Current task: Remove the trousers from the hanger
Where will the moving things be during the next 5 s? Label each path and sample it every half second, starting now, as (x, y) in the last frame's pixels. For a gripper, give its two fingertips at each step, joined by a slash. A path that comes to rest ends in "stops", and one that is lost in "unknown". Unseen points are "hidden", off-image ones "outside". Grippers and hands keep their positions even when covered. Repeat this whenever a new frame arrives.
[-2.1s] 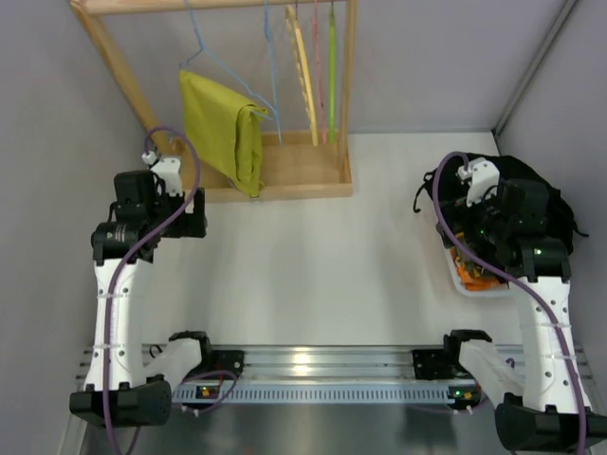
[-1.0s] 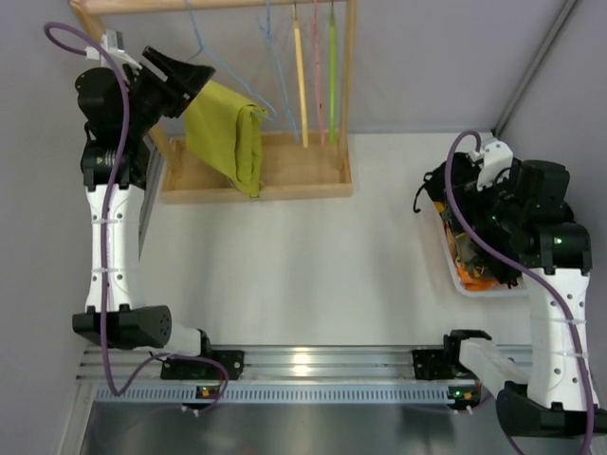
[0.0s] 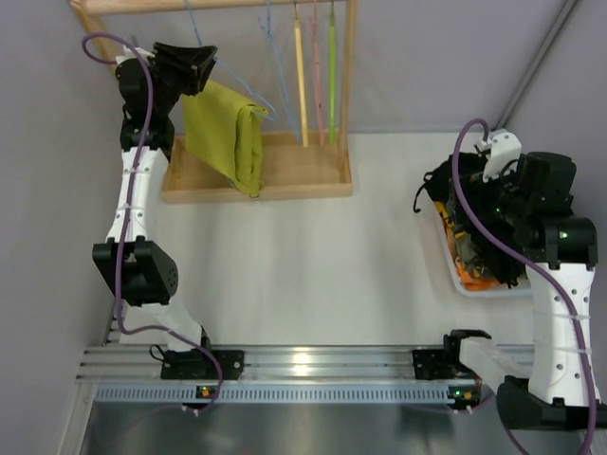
yellow-green trousers: (225, 128) (225, 129) (222, 126) (214, 123) (209, 172) (209, 181) stops
light blue wire hanger: (222, 76) (222, 76) (219, 72) (212, 66) (202, 105) (202, 118) (202, 125) stops
robot's left gripper: (213, 58)/(214, 48) (220, 45)/(220, 37) (218, 31)/(218, 30) (210, 22)/(210, 20) (208, 61)/(207, 60) (212, 85)/(212, 84) (211, 85)/(211, 83) (208, 80)/(207, 79) stops
robot's right gripper: (448, 205)/(487, 193) (447, 205)/(486, 193) (447, 205)/(485, 193) (440, 201)/(477, 185) (403, 180)/(433, 156) (314, 204)/(336, 168) (257, 226)/(275, 187) (230, 214)/(250, 176) (228, 202)/(248, 167) (238, 218)/(256, 181) (229, 200)/(248, 169)

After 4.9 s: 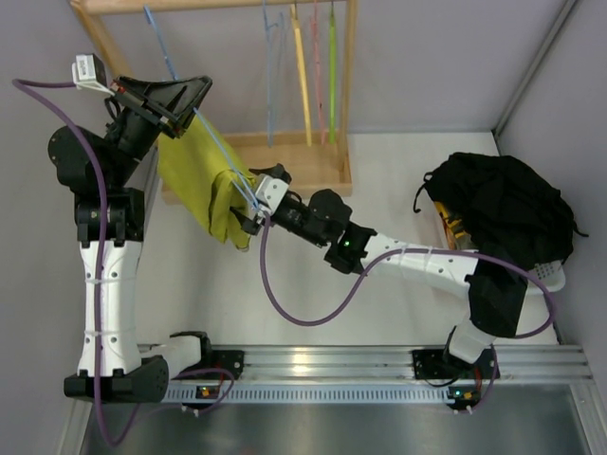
yellow-green trousers: (204, 177) (215, 180) (231, 195) (246, 194) (249, 155) (275, 123) (359, 106) (466, 96) (509, 162) (516, 197) (511, 218)
light blue wire hanger: (198, 122) (200, 126) (208, 145) (218, 169) (220, 185) (223, 202) (224, 210) (224, 214) (225, 206) (232, 191) (244, 192)
robot's left gripper: (207, 79)/(207, 78) (207, 84)/(207, 83) (212, 106)/(212, 105) (225, 136)/(225, 135) (232, 157)/(232, 156) (236, 173)/(237, 172) (237, 181)/(238, 181) (239, 187)/(239, 186) (241, 186)/(242, 185) (249, 160)/(250, 160) (265, 163)/(266, 163)
robot's right gripper: (229, 205)/(248, 171) (233, 167)/(236, 162) (248, 161)/(248, 161) (264, 141)/(264, 141) (276, 86)/(276, 86) (314, 11)/(314, 11) outside outside outside outside outside

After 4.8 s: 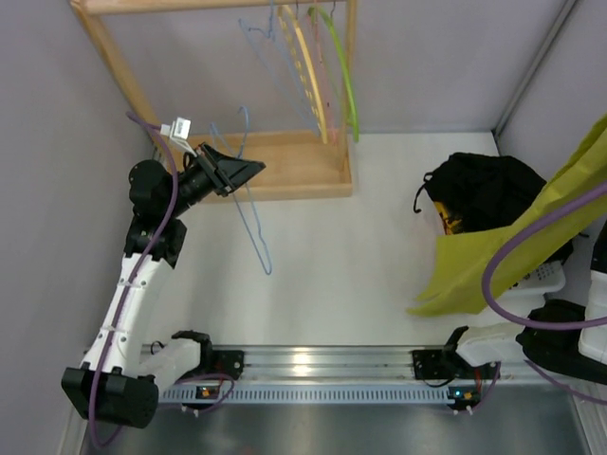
yellow-green trousers: (522, 237) (494, 190) (495, 173) (487, 185) (470, 207) (456, 220) (466, 223) (472, 223) (479, 218) stops
light blue wire hanger: (242, 192) (247, 192) (249, 198) (249, 201) (249, 201) (249, 201) (249, 201) (249, 204) (244, 202) stops
robot's left gripper: (261, 163)/(262, 163) (268, 163)/(269, 162) (268, 173)/(269, 173) (268, 173)/(269, 173) (268, 173)/(269, 173) (268, 173)/(269, 173) (268, 174)/(268, 174) (267, 177)/(268, 177) (262, 175)/(263, 174) stops
robot's right gripper: outside outside outside outside (588, 103)/(588, 103) (524, 166)/(524, 166) (464, 227)/(484, 203) (429, 238)/(441, 200) (403, 315)/(386, 285) (394, 308)/(381, 291) (377, 291)/(377, 291)

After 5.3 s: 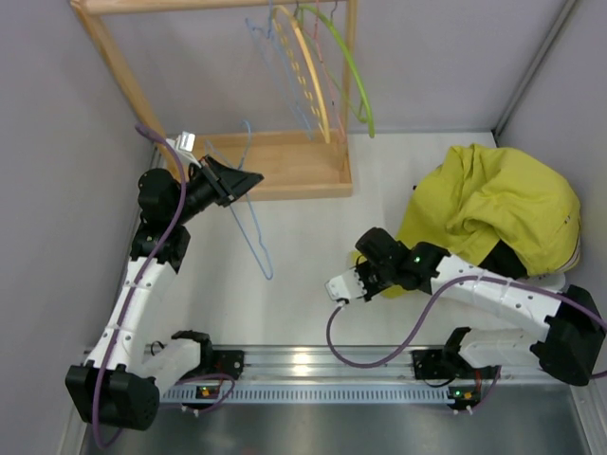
yellow-green trousers: (479, 218) (480, 217) (483, 214) (487, 210) (483, 204) (494, 197) (503, 202) stops
light blue wire hanger: (243, 202) (243, 202) (243, 202) (243, 202) (243, 202) (244, 201) (244, 201) (243, 200) (241, 195) (239, 190) (236, 188)
robot's left gripper: (259, 176)/(260, 175) (259, 176)/(260, 176) (259, 176)/(260, 176) (259, 176)/(260, 176) (260, 176)/(261, 176) (261, 175)/(262, 175) (261, 175)/(262, 175) (261, 176)/(262, 176) (259, 168)/(261, 168) (258, 163)/(259, 162) (253, 158)/(254, 158)
robot's right gripper: (368, 276)/(367, 274) (397, 301)/(385, 283) (392, 289)/(392, 289) (378, 250)/(378, 250) (414, 198)/(414, 198) (521, 172)/(522, 172) (526, 206)/(543, 214) (525, 199)/(564, 212) (544, 135)/(594, 134) (370, 164)/(394, 142) (272, 221)/(290, 202)

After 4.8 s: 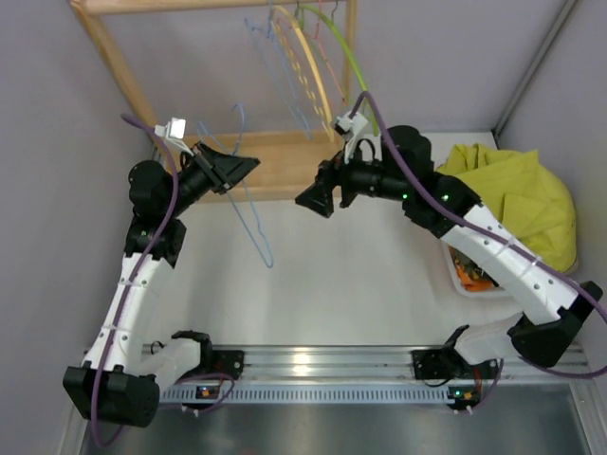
light blue wire hanger: (238, 188) (233, 188) (225, 182) (229, 166) (238, 129) (251, 73) (254, 94) (247, 98) (243, 103) (243, 105) (246, 95)
robot's left gripper: (256, 159)/(256, 159) (250, 160)/(251, 159) (245, 159)/(246, 159) (236, 161)/(249, 157) (218, 164)/(241, 161) (218, 158)/(237, 155) (224, 144)/(236, 137) (245, 129)/(253, 123) (264, 131)/(268, 128) (268, 127)/(268, 127) (267, 100)/(267, 100)
robot's right gripper: (297, 199)/(315, 181) (256, 233)/(273, 214) (251, 234)/(251, 234) (258, 220)/(258, 220) (267, 178)/(267, 178) (279, 132)/(279, 132) (273, 149)/(273, 149) (266, 158)/(266, 158) (262, 162)/(262, 162) (250, 169)/(266, 162) (274, 159)/(305, 142)

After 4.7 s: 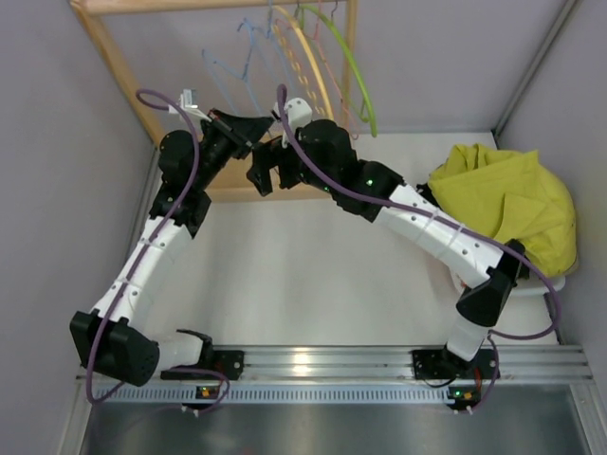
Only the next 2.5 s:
light blue wire hanger: (243, 102) (248, 91) (252, 79) (249, 73) (261, 68) (252, 69)
robot's left gripper: (270, 119)/(270, 119) (262, 80)/(262, 80) (268, 73)/(268, 73) (263, 87)/(266, 74) (224, 117)/(235, 97) (182, 193)/(211, 186)
robot's right gripper: (248, 174)/(279, 158) (297, 150)/(328, 133) (330, 155)/(362, 137) (351, 157)/(385, 140) (386, 150)/(423, 139) (420, 184)/(456, 180)

